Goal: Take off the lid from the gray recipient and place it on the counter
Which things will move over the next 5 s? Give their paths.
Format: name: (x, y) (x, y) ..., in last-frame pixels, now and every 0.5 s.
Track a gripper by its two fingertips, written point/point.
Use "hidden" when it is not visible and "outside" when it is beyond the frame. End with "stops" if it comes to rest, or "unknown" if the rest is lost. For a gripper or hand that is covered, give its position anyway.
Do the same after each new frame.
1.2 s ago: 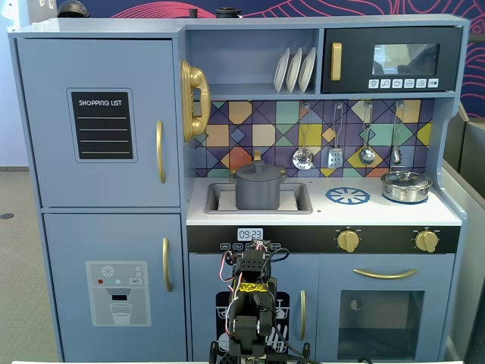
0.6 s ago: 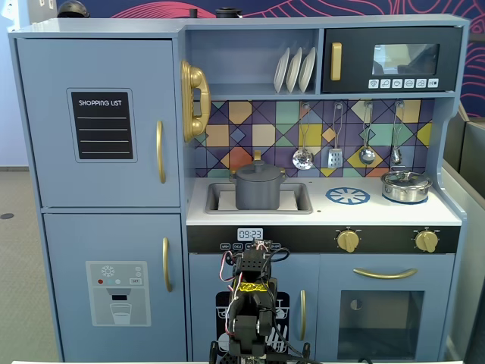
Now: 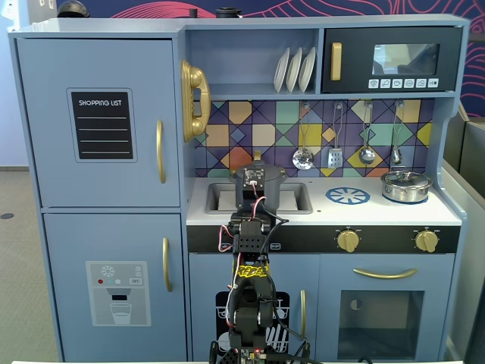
gray pot lid: (258, 171) (258, 171) (258, 171) (258, 171) (259, 171) (259, 170) (261, 165) (281, 157) (312, 163) (329, 181) (342, 196)
black robot gripper: (251, 207)/(258, 207) (242, 180)/(260, 180) (245, 174)/(264, 174) (249, 168)/(268, 168) (251, 164)/(268, 164) (253, 163)/(265, 163) (256, 158)/(266, 158) (276, 150)/(286, 151) (307, 155)/(317, 156) (323, 172)/(333, 174) (336, 187)/(345, 189)

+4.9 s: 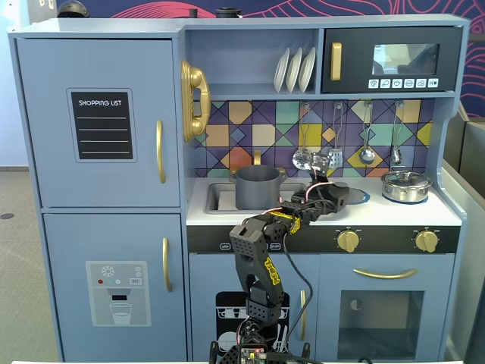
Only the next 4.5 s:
gray pot lid: (342, 195) (341, 200) (339, 204) stops
black robot gripper: (336, 186)/(346, 188) (336, 191)/(345, 193) (335, 196)/(344, 198) (333, 196)/(344, 198) (330, 189)/(344, 189) (327, 183)/(345, 181) (271, 197)/(282, 198) (254, 255)/(261, 256) (253, 284)/(259, 284) (253, 288)/(258, 288)

